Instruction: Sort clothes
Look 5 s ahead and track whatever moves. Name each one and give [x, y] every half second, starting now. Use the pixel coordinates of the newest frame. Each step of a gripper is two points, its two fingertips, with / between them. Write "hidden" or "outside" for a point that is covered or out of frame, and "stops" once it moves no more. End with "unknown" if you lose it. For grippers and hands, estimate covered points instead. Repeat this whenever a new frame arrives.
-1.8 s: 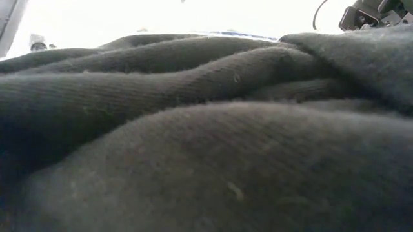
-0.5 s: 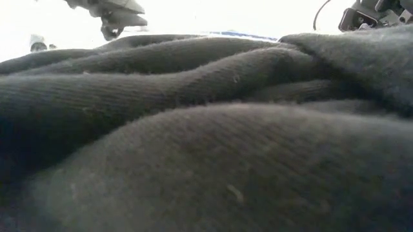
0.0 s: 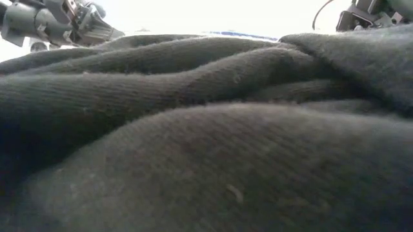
robot's left gripper: [135, 49]/[132, 40] [132, 61]/[129, 53] [124, 54]/[117, 44] [124, 53]/[116, 43] [124, 52]/[116, 42] [124, 53]/[116, 44] [124, 53]/[116, 44] [124, 53]/[116, 43] [123, 60]/[116, 51] [125, 68]/[118, 61] [124, 69]/[118, 61]
robot's right gripper: [308, 82]/[306, 90] [300, 86]/[300, 93] [287, 83]/[289, 87] [286, 102]/[291, 105] [288, 123]/[294, 123] [299, 120]/[306, 121] [307, 102]/[314, 105] [319, 133]/[326, 134] [327, 141]/[327, 141] [314, 88]/[314, 88] outside

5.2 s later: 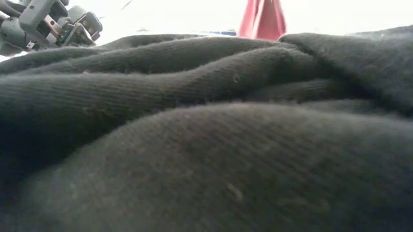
pink garment: [262, 23] [255, 15] hidden hidden hidden hidden hidden hidden hidden hidden hidden
robot's left gripper: [124, 69]/[118, 61] [125, 69]/[118, 61] [124, 71]/[117, 64] [123, 72]/[117, 65] [121, 78]/[115, 71] [121, 78]/[115, 71] [121, 78]/[115, 71] [128, 60]/[122, 52] [132, 59]/[127, 51] stops
robot's right gripper: outside outside outside [237, 5]/[237, 5] [225, 49]/[226, 49] [234, 47]/[240, 50] [252, 11]/[258, 18] outside [297, 32]/[301, 41] [300, 74]/[300, 82] [304, 139]/[303, 140]

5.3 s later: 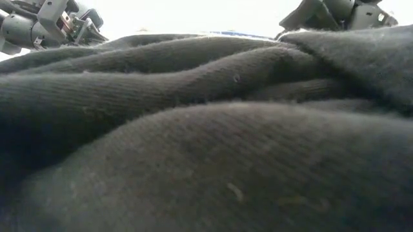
gray sock with green tip: hidden hidden [292, 22] [286, 1] hidden hidden hidden hidden hidden hidden hidden
robot's left gripper: [132, 61]/[128, 53] [132, 61]/[128, 53] [132, 60]/[128, 53] [132, 60]/[128, 54] [132, 62]/[128, 55] [131, 65]/[127, 59] [131, 65]/[127, 59] [132, 63]/[127, 57] [136, 46]/[133, 38] [136, 40]/[134, 33] [128, 35]/[130, 30]
robot's right gripper: [293, 159]/[295, 157] [294, 125]/[295, 125] [290, 33]/[290, 33] outside outside [223, 40]/[225, 40] [225, 37]/[231, 40] outside/[247, 4] outside [302, 38]/[306, 44] [300, 65]/[304, 70]

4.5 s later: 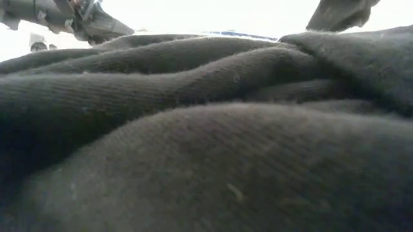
peach garment: hidden hidden hidden hidden hidden hidden hidden hidden hidden [140, 19] [152, 19]
robot's left gripper: [136, 40]/[134, 33] [128, 35]/[130, 30] [127, 53]/[130, 51] [132, 76]/[138, 74] [123, 96]/[129, 95] [119, 118]/[124, 119] [121, 127]/[122, 127] [119, 101]/[119, 101] [131, 41]/[131, 41] outside outside
robot's right gripper: [302, 38]/[306, 44] [300, 65]/[304, 70] [299, 64]/[304, 70] [300, 65]/[304, 70] [300, 65]/[304, 70] [300, 65]/[304, 70] [306, 80]/[309, 84] [309, 99]/[312, 102] [308, 98]/[310, 101] [308, 97]/[310, 101] [303, 94]/[306, 97]

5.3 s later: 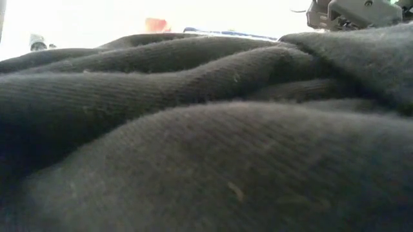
peach garment: [159, 19] [192, 19] [209, 26] [214, 27] [214, 27] [214, 27] [215, 27] [213, 29] stops
robot's left gripper: outside outside [229, 21]/[229, 21] [225, 61]/[226, 61] [223, 83]/[230, 81] [220, 104]/[227, 103] [221, 67]/[228, 64] [211, 37]/[216, 34] [184, 3]/outside [151, 34]/[154, 27] [141, 88]/[144, 83]

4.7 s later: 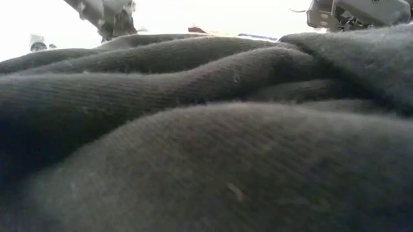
peach garment: [212, 30] [212, 30] [212, 30] [212, 30] [209, 30] [196, 28] [198, 25] [212, 22] [218, 22] [219, 23] [223, 22]
robot's left gripper: [146, 55]/[149, 49] [132, 105]/[136, 102] [133, 120]/[134, 120] [153, 130]/[153, 130] [176, 85]/[176, 85] [172, 52]/[172, 52] [186, 5]/[186, 5] [227, 8]/[227, 8] [221, 26]/[221, 26] [208, 3]/[208, 3] [208, 26]/[208, 26]

